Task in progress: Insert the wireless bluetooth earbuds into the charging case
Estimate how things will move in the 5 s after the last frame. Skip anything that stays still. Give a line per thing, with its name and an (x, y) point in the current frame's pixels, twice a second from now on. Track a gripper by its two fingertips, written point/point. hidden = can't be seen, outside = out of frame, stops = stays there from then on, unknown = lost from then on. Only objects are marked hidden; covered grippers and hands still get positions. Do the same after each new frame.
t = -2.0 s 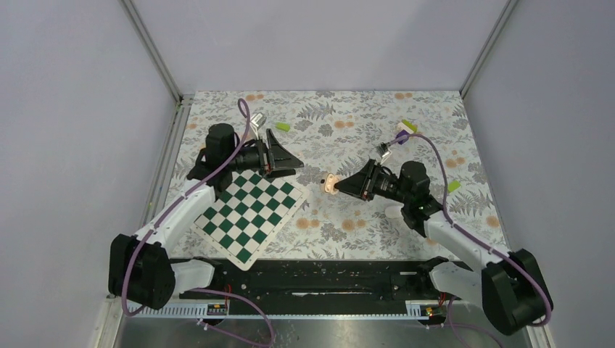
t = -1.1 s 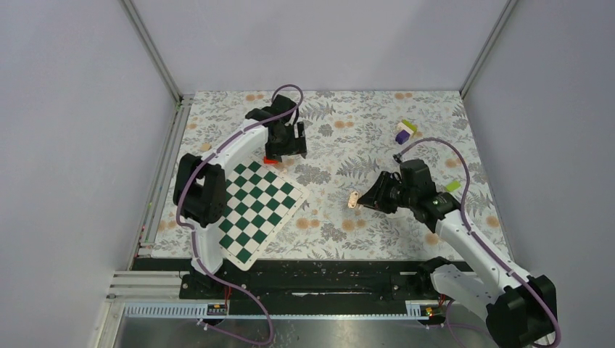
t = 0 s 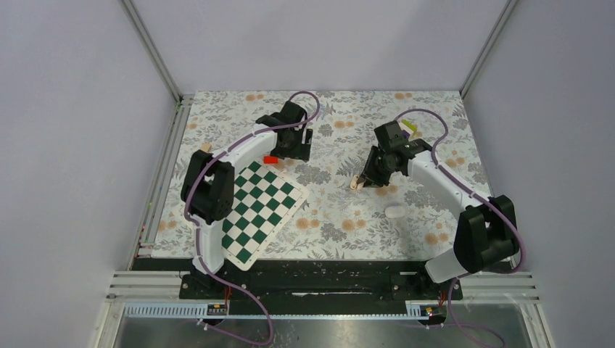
beige charging case: (357, 183) (355, 181) (355, 179) (356, 180) (353, 184) (348, 192) (355, 192) (363, 191) (370, 191) stops
robot's left gripper: (285, 158)/(306, 160) (293, 155)/(305, 157) (295, 154)/(303, 155) (297, 153)/(301, 154) (298, 148)/(300, 149) (310, 148)/(312, 148) (318, 154)/(319, 154) (315, 161)/(317, 161) (311, 162)/(314, 162) (292, 170)/(301, 170) (280, 169)/(288, 168)
robot's right gripper: (359, 182)/(364, 184) (359, 180)/(364, 183) (358, 179)/(363, 182) (358, 180)/(363, 183) (356, 183)/(362, 185) (350, 192)/(354, 193) (354, 195)/(359, 196) (369, 192)/(374, 193) stops

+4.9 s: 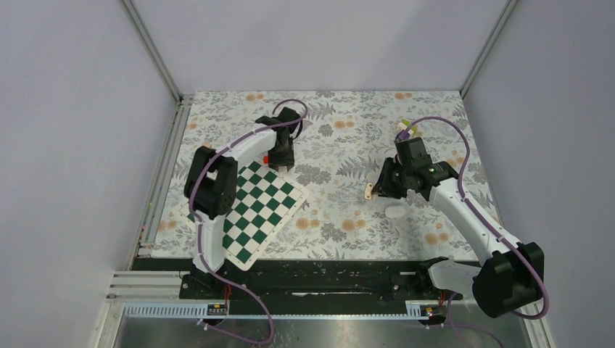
beige charging case: (369, 191) (368, 191) (367, 191) (366, 191) (365, 193) (360, 191) (356, 188) (351, 184) (342, 183) stops
beige earbud: (283, 169) (284, 168) (284, 171) (287, 172) (293, 153) (308, 157) (319, 157) (330, 156) (337, 156) (340, 158) (343, 161)
robot's left gripper: (279, 170)/(287, 169) (281, 170)/(287, 170) (282, 171)/(287, 172) (285, 172)/(289, 173) (293, 153)/(297, 152) (304, 155)/(308, 154) (316, 156)/(319, 156) (326, 154)/(330, 154) (333, 154)/(336, 153) (336, 159)/(340, 159) (341, 162)/(344, 161)
robot's right gripper: (373, 191)/(378, 193) (372, 191)/(377, 193) (372, 190)/(377, 192) (371, 191)/(376, 193) (370, 193)/(375, 195) (365, 191)/(369, 193) (362, 190)/(367, 192) (355, 185)/(359, 187) (344, 183)/(349, 186) stops

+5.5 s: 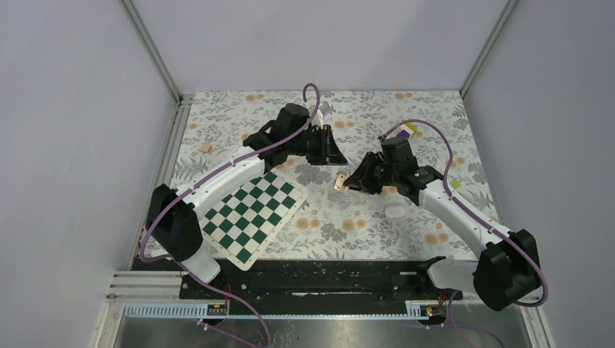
beige earbud: (347, 164) (346, 168) (346, 172) (345, 173) (344, 174) (344, 175) (344, 176) stops

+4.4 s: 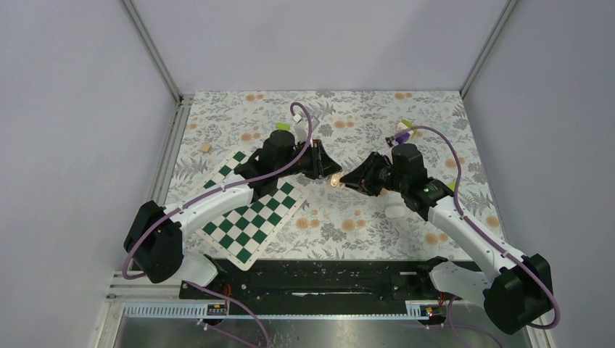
robot's left gripper: (337, 167)/(340, 167) (337, 169)/(340, 170) (334, 169)/(340, 170) (329, 170)/(340, 174) (324, 171)/(341, 177) (336, 155)/(347, 159) (339, 163)/(350, 167) (341, 166)/(351, 170) (340, 167)/(350, 171) (333, 161)/(344, 167) (338, 166)/(348, 173)

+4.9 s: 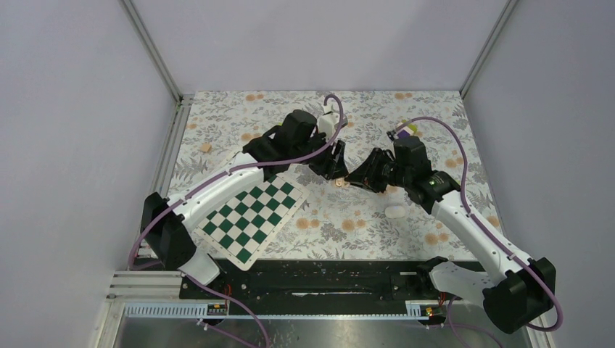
beige charging case: (340, 181) (349, 186) (355, 195) (353, 196) (353, 197) (352, 197) (352, 197) (352, 198) (351, 199) (349, 200) (346, 201)
beige earbud: (340, 180) (348, 185) (354, 193) (352, 195) (352, 195) (351, 195) (351, 195) (351, 196) (350, 197) (348, 198) (345, 199)
robot's left gripper: (338, 166)/(348, 173) (335, 165)/(347, 174) (341, 174)/(352, 181) (347, 182)/(354, 187) (349, 184)/(354, 188) (351, 184)/(355, 187) (350, 185)/(356, 188) (347, 182)/(357, 189) (336, 175)/(350, 189) (340, 181)/(348, 187) (346, 183)/(352, 188)
robot's right gripper: (346, 178)/(349, 180) (355, 184)/(359, 186) (359, 194)/(364, 195) (359, 194)/(364, 195) (358, 195)/(363, 196) (358, 196)/(363, 197) (357, 195)/(361, 196) (357, 195)/(361, 196) (356, 196)/(361, 197) (354, 197)/(358, 197) (352, 199)/(356, 199)

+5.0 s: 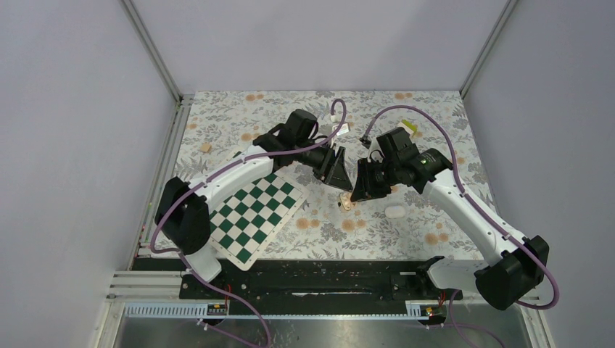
robot's left gripper: (346, 183)/(353, 188) (347, 186)/(352, 189) (345, 190)/(350, 193) (344, 190)/(348, 193) (341, 190)/(347, 194) (343, 186)/(348, 189) (340, 189)/(347, 193) (338, 199)/(346, 203) (351, 182)/(357, 188) (355, 187)/(358, 190) (355, 190)/(358, 192)

